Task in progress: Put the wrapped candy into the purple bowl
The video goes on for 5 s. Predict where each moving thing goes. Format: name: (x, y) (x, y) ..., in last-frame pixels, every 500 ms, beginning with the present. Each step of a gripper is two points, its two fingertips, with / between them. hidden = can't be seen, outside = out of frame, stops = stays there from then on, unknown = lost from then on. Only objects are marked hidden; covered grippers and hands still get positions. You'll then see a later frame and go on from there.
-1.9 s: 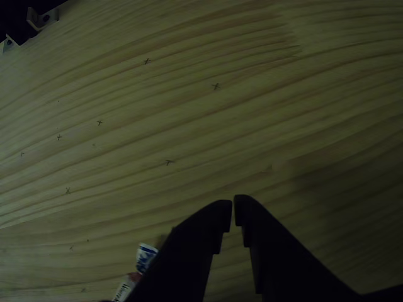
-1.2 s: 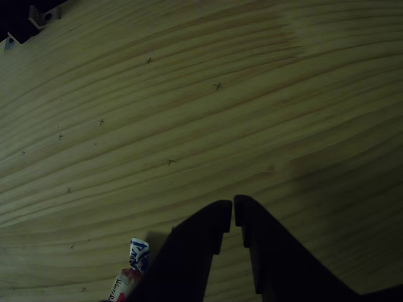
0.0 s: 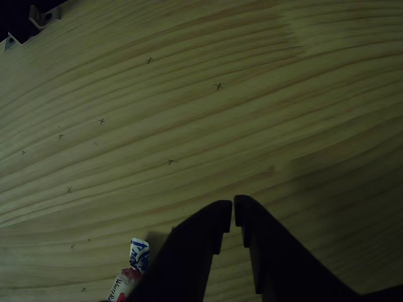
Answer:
wrapped candy: (122, 290) (124, 287) (124, 287) (115, 296) (88, 228) (61, 161) (135, 187) (190, 187) (191, 172) (194, 176) (193, 185)
black gripper: (229, 202)/(237, 197) (229, 202)/(237, 197) (229, 202)/(237, 197) (229, 202)/(237, 197) (229, 202)/(237, 197) (229, 202)/(237, 197) (229, 202)/(237, 197) (222, 201)/(237, 198) (174, 201)/(237, 199) (146, 201)/(237, 200) (146, 202)/(237, 200)

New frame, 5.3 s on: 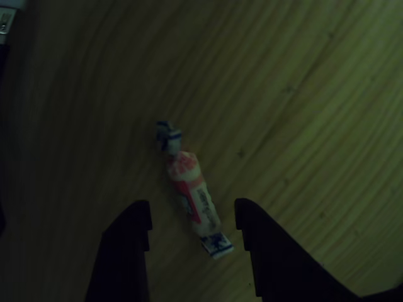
wrapped candy: (193, 191) (202, 196) (211, 202) (218, 206) (218, 206) (218, 207) (218, 207) (218, 207) (218, 207) (210, 205) (193, 205)
black gripper: (146, 202)/(237, 200) (164, 201)/(237, 199) (181, 200)/(237, 198) (195, 199)/(237, 197) (196, 199)/(237, 197) (196, 199)/(237, 197) (196, 199)/(237, 198) (196, 199)/(237, 198) (196, 199)/(237, 198) (191, 199)/(237, 198) (208, 201)/(237, 197)

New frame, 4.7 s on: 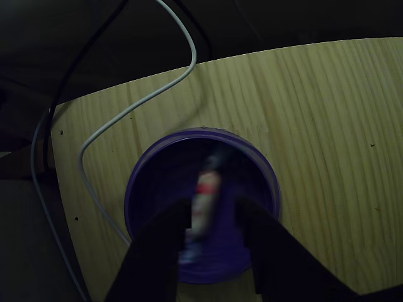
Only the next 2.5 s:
wrapped candy: (204, 204) (185, 205) (101, 213) hidden hidden hidden
black gripper: (188, 199)/(237, 198) (222, 202)/(237, 197) (227, 202)/(236, 198) stops

